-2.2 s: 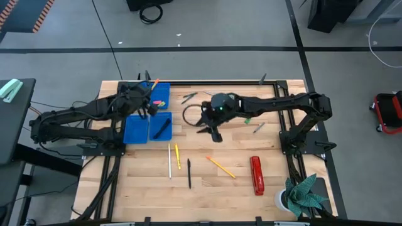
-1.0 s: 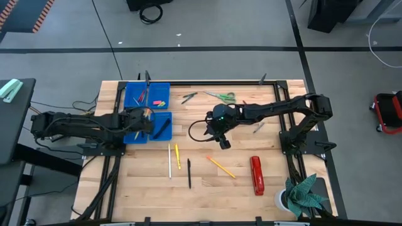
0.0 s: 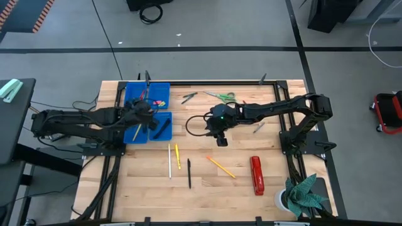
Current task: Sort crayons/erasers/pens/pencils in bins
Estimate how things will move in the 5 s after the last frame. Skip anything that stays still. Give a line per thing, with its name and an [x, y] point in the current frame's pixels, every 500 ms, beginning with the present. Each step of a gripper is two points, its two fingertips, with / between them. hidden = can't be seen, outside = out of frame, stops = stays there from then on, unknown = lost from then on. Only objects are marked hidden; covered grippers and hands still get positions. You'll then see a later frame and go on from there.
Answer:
yellow pencil with orange eraser cap: [220, 167] [220, 167] [220, 167] [220, 167] [220, 167] [220, 167] [208, 166] [199, 151] [199, 145] stops
robot's left gripper: [152, 108]/[155, 110] [157, 87]/[160, 90] [157, 85]/[160, 89] [158, 90]/[161, 94] [158, 94]/[161, 97] [158, 94]/[161, 97] [158, 94]/[161, 97] [168, 98]/[170, 102] [163, 98]/[164, 99] [149, 97]/[150, 99] [143, 99]/[144, 100]
robot's right gripper: [206, 136]/[205, 130] [216, 116]/[218, 111] [224, 138]/[226, 133] [224, 168]/[225, 162] [223, 167]/[224, 162] [222, 165]/[222, 162] [209, 167]/[209, 166] [200, 145]/[200, 145] [197, 150]/[197, 147] [192, 144]/[192, 139] [194, 143]/[194, 140]

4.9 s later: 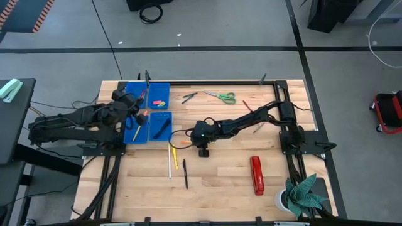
yellow pencil with orange eraser cap: [198, 144] [198, 143] [202, 151] [207, 159] [212, 168] [221, 179] hidden [232, 186] [232, 186] hidden [221, 185]
robot's left gripper: [143, 99]/[144, 100] [142, 100]/[143, 101] [140, 102]/[141, 102] [149, 105]/[150, 106] [153, 109]/[153, 110] stops
robot's right gripper: [194, 144]/[193, 140] [194, 142]/[194, 141] [193, 141]/[193, 140] [199, 139]/[199, 138] [213, 141]/[213, 140] [217, 177]/[213, 172] [231, 202]/[228, 197] [229, 204]/[227, 199] [229, 205]/[227, 200] [227, 206]/[224, 201] [220, 202]/[217, 198]

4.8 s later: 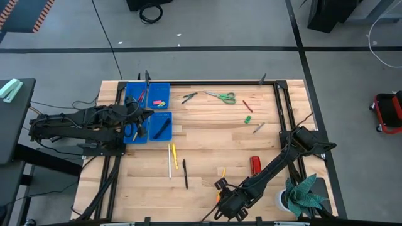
yellow pencil with orange eraser cap: [221, 185] [222, 185] [223, 185] hidden hidden hidden hidden [193, 124] [191, 119] stops
robot's left gripper: [154, 112]/[154, 113] [154, 112]/[154, 112] [154, 112]/[154, 112] [154, 112]/[154, 113] [154, 112]/[154, 113] [155, 110]/[155, 111] [164, 117]/[164, 119] [166, 109]/[168, 120] [179, 113]/[181, 126] [185, 114]/[186, 126] [185, 117]/[186, 124]
robot's right gripper: [223, 205]/[221, 200] [222, 204]/[219, 200] [222, 202]/[219, 198] [223, 202]/[220, 198] [220, 200]/[220, 198] [210, 189]/[209, 188] [181, 144]/[181, 142] [177, 126]/[177, 125] stops

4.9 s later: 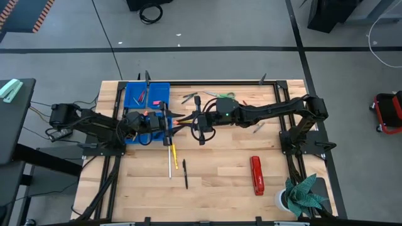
yellow pencil with orange eraser cap: [191, 121] [191, 121] [194, 119] [200, 115] [206, 112] [202, 115] [201, 122] [197, 132] [196, 132] [194, 129] [180, 137]
robot's left gripper: [185, 116]/[186, 125] [187, 120]/[187, 121] [187, 116]/[187, 117] [192, 116]/[192, 116] [188, 113]/[188, 114] [179, 119]/[179, 122] [181, 118]/[182, 131] [193, 124]/[194, 136] [194, 127]/[195, 136] [195, 128]/[195, 130] [194, 126]/[194, 127]
robot's right gripper: [177, 123]/[177, 122] [178, 124]/[177, 123] [179, 122]/[179, 119] [185, 115]/[185, 113] [192, 113]/[192, 111] [187, 116]/[186, 113] [188, 128]/[188, 126] [185, 139]/[184, 137] [183, 140]/[182, 137] [184, 134]/[183, 132] [193, 130]/[192, 128]

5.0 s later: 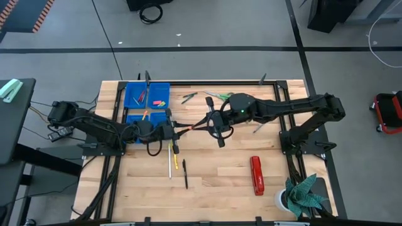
yellow pencil with orange eraser cap: [180, 137] [162, 123] [146, 114] [144, 116] [142, 121] [139, 125] stops
robot's left gripper: [194, 126]/[194, 127] [171, 114]/[171, 115] [151, 110]/[152, 111] [147, 119]/[148, 120] [143, 121]/[144, 122] [140, 125]/[141, 126] [139, 127]/[144, 130] [145, 118]/[150, 121] [158, 108]/[163, 112] [159, 108]/[163, 113] [160, 111]/[163, 116]
robot's right gripper: [193, 130]/[192, 128] [202, 136]/[201, 134] [215, 151]/[214, 150] [228, 166]/[228, 165] [233, 176]/[233, 175] [232, 175]/[232, 173] [232, 174]/[232, 172] [228, 166]/[228, 164] [225, 141]/[226, 138] [221, 111]/[223, 108] [217, 118]/[219, 114]

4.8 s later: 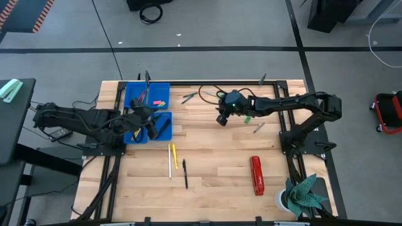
robot's right gripper: [216, 109]/[218, 105] [219, 122]/[220, 118] [225, 118]/[228, 114] [238, 121]/[242, 116] [245, 119]/[251, 115] [246, 124]/[251, 118] [240, 127]/[241, 120] [252, 126]/[249, 120] [250, 130]/[246, 124] stops

